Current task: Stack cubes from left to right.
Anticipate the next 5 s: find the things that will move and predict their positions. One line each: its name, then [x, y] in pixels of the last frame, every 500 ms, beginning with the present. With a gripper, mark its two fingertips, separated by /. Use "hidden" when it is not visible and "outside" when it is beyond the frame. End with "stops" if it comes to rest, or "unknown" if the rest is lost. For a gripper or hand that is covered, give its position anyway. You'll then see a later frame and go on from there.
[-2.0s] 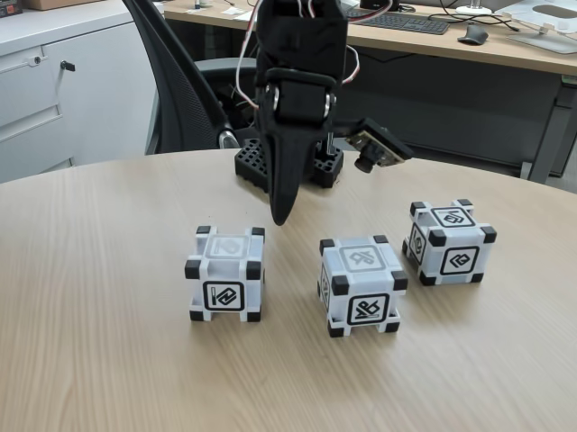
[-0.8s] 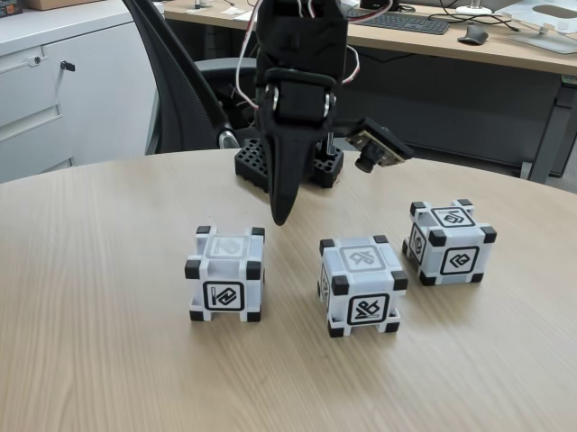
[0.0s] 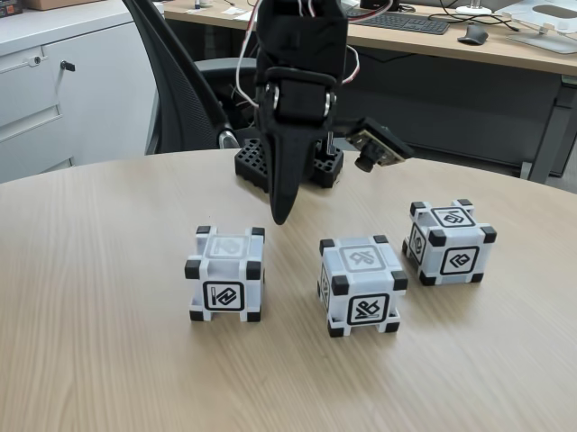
gripper: [284, 232]/[284, 232] [283, 221]/[283, 221] [283, 183]/[283, 183] [274, 206]/[274, 206] [282, 177]/[282, 177] [283, 193]/[283, 193] [288, 194]/[288, 194] [373, 189]/[373, 189] [430, 174]/[430, 174] [429, 178]/[441, 200] [430, 172]/[475, 238]

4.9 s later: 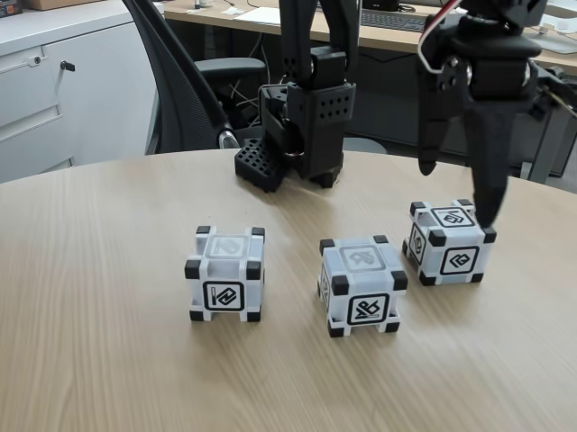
white cube with diamond-shaped symbol: [449, 242] [449, 242] [449, 242] [449, 242] [449, 242] [452, 246] [453, 247] [453, 247] [454, 244] [456, 232] [458, 220]
gripper: [430, 173]/[470, 235] [425, 179]/[468, 252] [414, 189]/[451, 272] [405, 205]/[426, 290] [403, 206]/[419, 287] [422, 208]/[448, 293] [445, 197]/[488, 275] [443, 201]/[473, 255] [433, 208]/[463, 270] [427, 213]/[446, 257] [442, 203]/[469, 244]

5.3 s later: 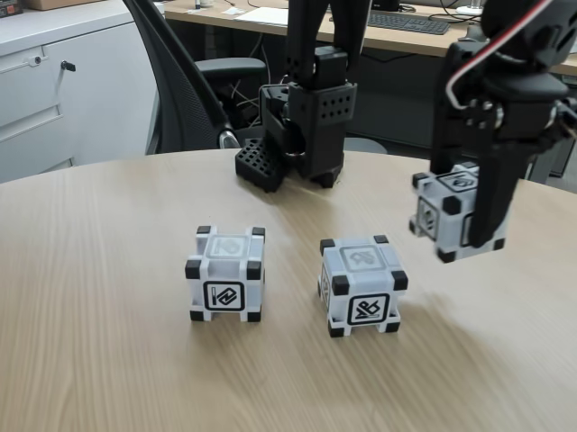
white cube with diamond-shaped symbol: [460, 212] [432, 215] [404, 217] [376, 219] [314, 220] [251, 222] [215, 225] [219, 228] stops
gripper: [438, 199]/[463, 240] [423, 201]/[444, 242] [421, 194]/[444, 233] [367, 204]/[378, 248] [274, 207]/[263, 251] [227, 201]/[207, 243] [231, 214]/[212, 262] [232, 217]/[218, 266] [232, 217]/[213, 300] [236, 215]/[214, 305] [239, 215]/[216, 304]

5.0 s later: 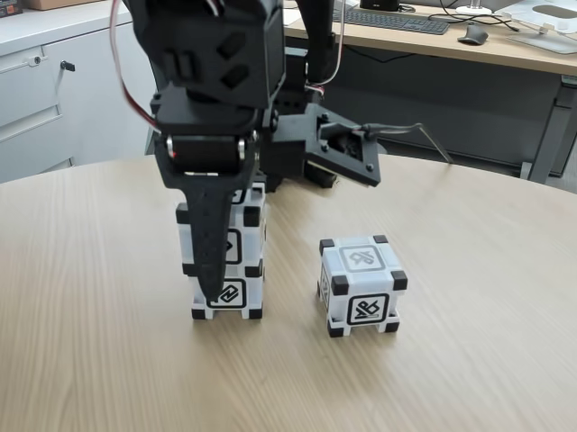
white cube with crossed-loop symbol: [362, 284] [362, 284] [362, 284] [362, 284] [357, 274] [352, 264] [351, 258] [356, 250] [369, 216] [362, 179] [354, 141]
gripper: [239, 215]/[216, 304] [274, 219]/[267, 311] [321, 220]/[333, 312] [360, 218]/[378, 306] [357, 218]/[377, 306] [351, 226]/[365, 317] [347, 235]/[354, 288] [349, 232]/[353, 285] [368, 201]/[379, 244] [378, 151]/[397, 173] [349, 150]/[363, 170]

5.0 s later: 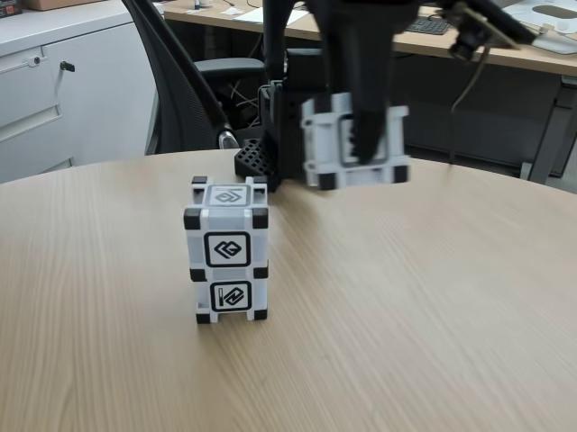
white cube with diamond-shaped symbol: [227, 229] [227, 229] [227, 229] [227, 229] [227, 229] [227, 229] [227, 229] [227, 229] [226, 227] [226, 222] [226, 218]
white cube with crossed-loop symbol: [354, 141] [290, 138] [236, 135] [203, 129] [204, 129] [204, 145] [204, 147] [204, 157] [203, 165] [205, 155] [207, 143]
gripper: [349, 150]/[363, 170] [293, 150]/[292, 171] [249, 147]/[237, 167] [221, 143]/[199, 162] [224, 143]/[199, 162] [226, 160]/[200, 186] [226, 165]/[201, 194] [226, 183]/[201, 231] [227, 190]/[201, 257] [227, 190]/[202, 258] [235, 157]/[212, 220]

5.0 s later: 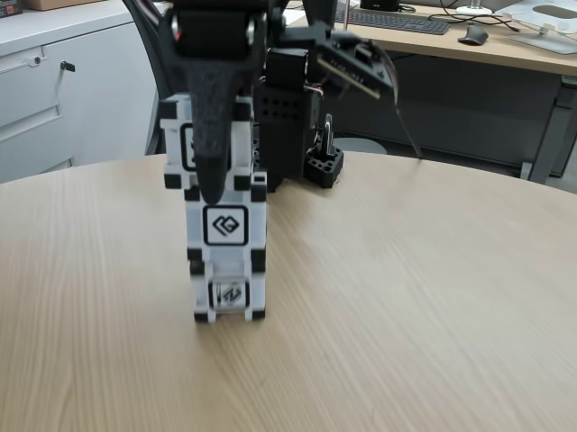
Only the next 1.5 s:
white cube with diamond-shaped symbol: [226, 218] [226, 228] stops
white cube with crossed-loop symbol: [207, 143] [207, 152] stops
gripper: [235, 157]/[212, 220] [238, 155]/[216, 217] [236, 142]/[214, 204] [235, 66]/[233, 64]

